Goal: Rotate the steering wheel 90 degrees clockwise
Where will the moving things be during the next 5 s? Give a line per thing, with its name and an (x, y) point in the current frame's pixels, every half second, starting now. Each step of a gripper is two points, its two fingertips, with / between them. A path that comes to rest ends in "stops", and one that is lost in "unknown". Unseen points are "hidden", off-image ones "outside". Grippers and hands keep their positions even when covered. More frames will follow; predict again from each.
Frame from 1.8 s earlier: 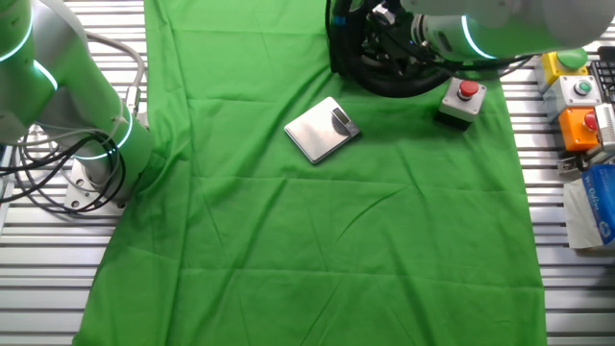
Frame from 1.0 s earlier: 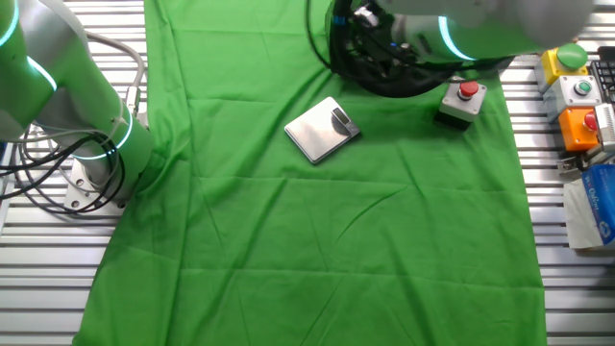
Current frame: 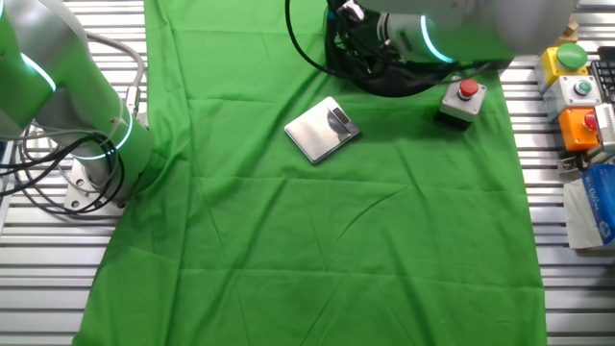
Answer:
gripper: (339, 41)/(339, 41) (341, 35)/(341, 35) (341, 25)/(341, 25) (342, 20)/(342, 20) (343, 15)/(343, 15) (346, 9)/(346, 9) (350, 1)/(350, 1) outside outside outside outside

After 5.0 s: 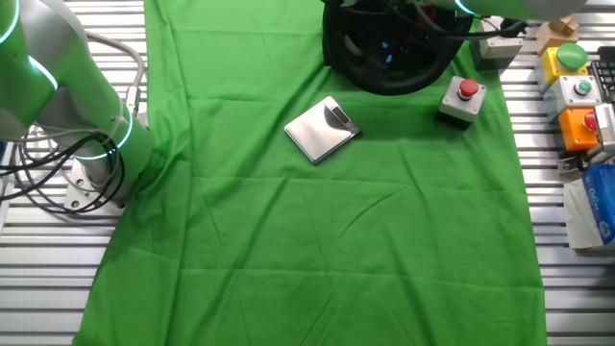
gripper: outside outside outside outside outside outside outside outside (392, 4)/(392, 4) (384, 29)/(384, 29) (375, 43)/(375, 43)

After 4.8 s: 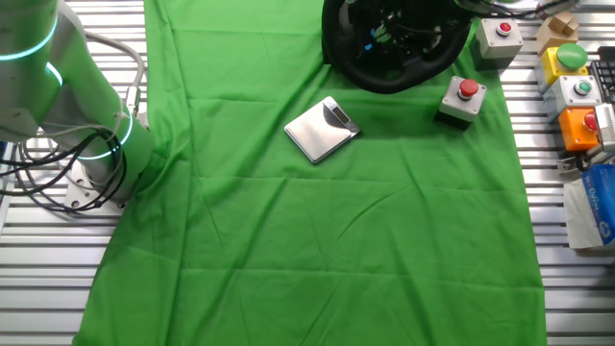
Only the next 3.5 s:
gripper: (377, 39)/(377, 39) (374, 46)/(374, 46) (372, 46)/(372, 46) (373, 46)/(373, 46) (373, 46)/(373, 46) (373, 68)/(373, 68) (387, 109)/(387, 109) (395, 123)/(395, 123)

